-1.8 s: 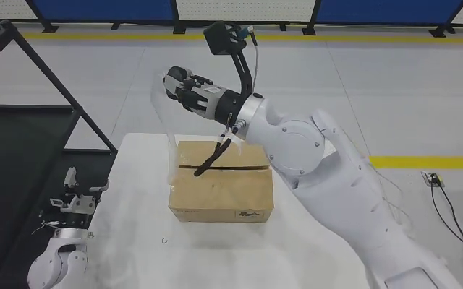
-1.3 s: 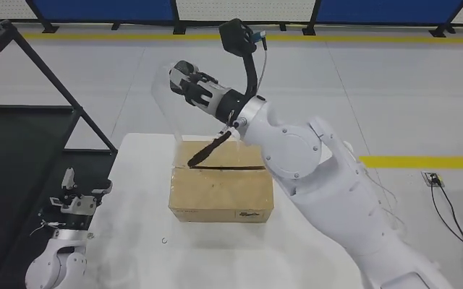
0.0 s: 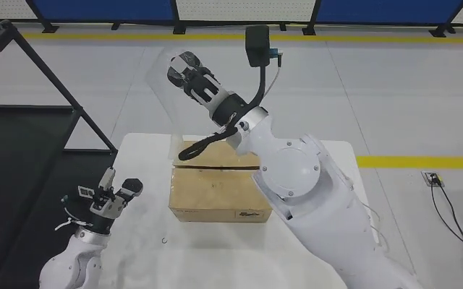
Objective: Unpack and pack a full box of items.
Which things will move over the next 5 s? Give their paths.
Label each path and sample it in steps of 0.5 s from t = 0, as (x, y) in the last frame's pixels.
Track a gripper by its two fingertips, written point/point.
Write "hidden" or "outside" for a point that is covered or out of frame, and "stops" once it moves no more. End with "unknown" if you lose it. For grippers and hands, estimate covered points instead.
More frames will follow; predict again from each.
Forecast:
clear tape strip: (163, 98) (158, 97) (155, 96) (154, 97) (153, 97) (147, 102) (152, 121) (163, 103) stops
robot's left gripper: (137, 181)/(109, 169) (147, 168)/(135, 180) (151, 163)/(147, 184) (162, 161)/(164, 177) (174, 169)/(177, 182) (186, 173)/(188, 180) (186, 173)/(188, 180) (175, 171)/(173, 176) (180, 179)/(180, 187) (174, 170)/(176, 196) (175, 174)/(174, 192)
robot's right gripper: (173, 57)/(174, 58) (169, 51)/(169, 52) (163, 53)/(163, 54) (167, 57)/(167, 57) (164, 56)/(165, 57) (151, 61)/(151, 61) (154, 78)/(155, 78) (164, 68)/(165, 68) (168, 59)/(168, 59) (161, 64)/(161, 64) (168, 68)/(168, 68)

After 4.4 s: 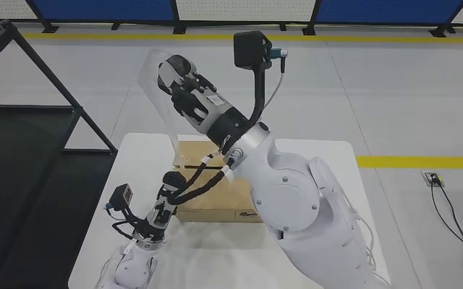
clear tape strip: (159, 102) (162, 104) (164, 103) (166, 102) (167, 101) (168, 100) (169, 100) (170, 100) (167, 100) stops
robot's left gripper: (176, 172)/(177, 195) (175, 173)/(174, 192) (180, 178)/(171, 194) (187, 180)/(171, 187) (203, 191)/(160, 166) (195, 188)/(147, 162) (147, 166)/(152, 183) (140, 159)/(169, 182) (140, 166)/(193, 188) (150, 160)/(198, 172) (135, 161)/(190, 166)
robot's right gripper: (161, 63)/(162, 63) (168, 67)/(168, 67) (166, 66)/(167, 66) (171, 66)/(171, 66) (174, 64)/(175, 64) (177, 63)/(177, 63) (176, 61)/(176, 61) (180, 63)/(181, 63) (176, 63)/(176, 63) (172, 65)/(173, 65) (176, 65)/(177, 65)

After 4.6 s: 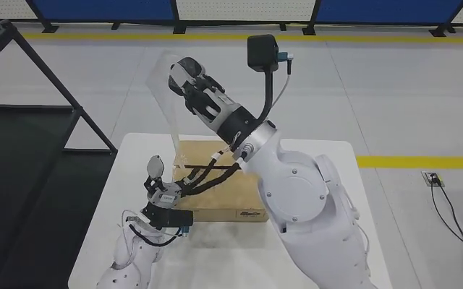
clear tape strip: (163, 101) (164, 100) (165, 99) (165, 95) (169, 98) (164, 100) (156, 102) (157, 103) (166, 96) (184, 104) (189, 108)
robot's left gripper: (153, 158)/(200, 170) (130, 161)/(185, 165) (116, 156)/(174, 160) (115, 152)/(172, 159) (127, 152)/(182, 166) (144, 164)/(200, 176) (149, 171)/(205, 174) (160, 164)/(186, 165) (152, 158)/(153, 158) (151, 162)/(151, 162) (143, 158)/(144, 158)
robot's right gripper: (172, 65)/(173, 65) (176, 64)/(177, 64) (180, 62)/(180, 62) (181, 60)/(181, 60) (179, 58)/(179, 58) (174, 50)/(174, 51) (165, 54)/(166, 54) (166, 54)/(166, 54) (192, 61)/(192, 61) (226, 77)/(227, 77) (230, 87)/(230, 87)

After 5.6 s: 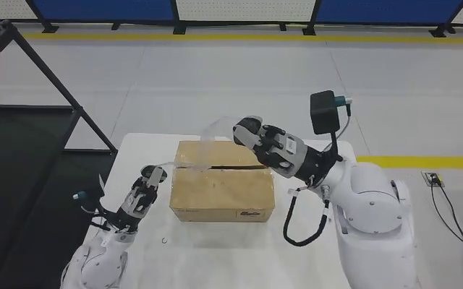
clear tape strip: (201, 147) (196, 149) (195, 156) (195, 154) (200, 153) (201, 161) (206, 163) (207, 164) (206, 161) (206, 156) (200, 178)
robot's left gripper: (160, 165)/(160, 166) (153, 161)/(153, 161) (151, 163)/(151, 163) (151, 163)/(151, 163) (153, 167)/(153, 167) (157, 174)/(157, 174) (155, 180)/(155, 179) (155, 180)/(155, 179) (152, 168)/(152, 168) (150, 159)/(150, 158) (141, 150)/(141, 150)
robot's right gripper: (233, 127)/(233, 127) (231, 134)/(231, 134) (231, 146)/(231, 145) (232, 145)/(232, 145) (239, 144)/(239, 143) (236, 155)/(236, 154) (249, 148)/(249, 148) (249, 150)/(249, 149) (249, 154)/(249, 154) (251, 186)/(268, 125) (258, 192)/(279, 121)

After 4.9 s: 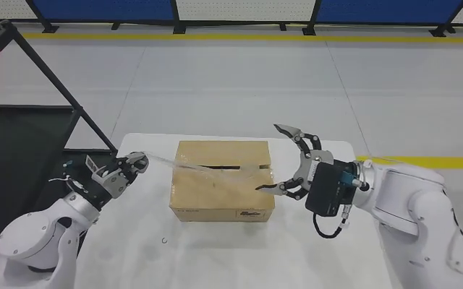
clear tape strip: (204, 172) (201, 184) (204, 179) (203, 171) (205, 165) (206, 155) (207, 152) (207, 153) (208, 157) (212, 162) (214, 166)
robot's left gripper: (144, 153)/(144, 152) (138, 145)/(138, 145) (142, 143)/(142, 143) (143, 143)/(143, 143) (140, 140)/(140, 140) (142, 139)/(142, 139) (143, 140)/(143, 139) (144, 141)/(144, 141) (150, 147)/(150, 147) (148, 158)/(148, 157) (150, 169)/(150, 169)
robot's right gripper: (257, 193)/(278, 121) (266, 193)/(295, 122) (263, 199)/(291, 130) (269, 195)/(292, 141) (277, 189)/(286, 155) (260, 174)/(275, 161) (246, 167)/(257, 160) (252, 157)/(252, 157) (253, 163)/(253, 162) (264, 156)/(264, 155) (267, 160)/(267, 159)

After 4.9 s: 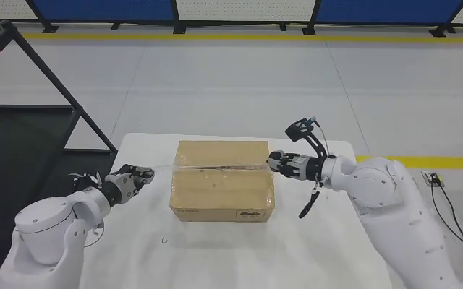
robot's left gripper: (149, 168)/(149, 168) (151, 166)/(151, 166) (157, 166)/(157, 165) (161, 167)/(161, 167) (161, 168)/(161, 167) (162, 167)/(162, 167) (163, 166)/(163, 165) (162, 166)/(162, 165) (165, 166)/(165, 166) (161, 168)/(161, 168) (159, 170)/(159, 170)
robot's right gripper: (267, 160)/(267, 160) (270, 160)/(270, 160) (273, 161)/(274, 161) (274, 160)/(274, 160) (277, 166)/(277, 166) (276, 166)/(276, 166) (273, 163)/(273, 163) (272, 159)/(272, 159) (271, 157)/(271, 157) (273, 159)/(274, 159) (275, 163)/(275, 163)

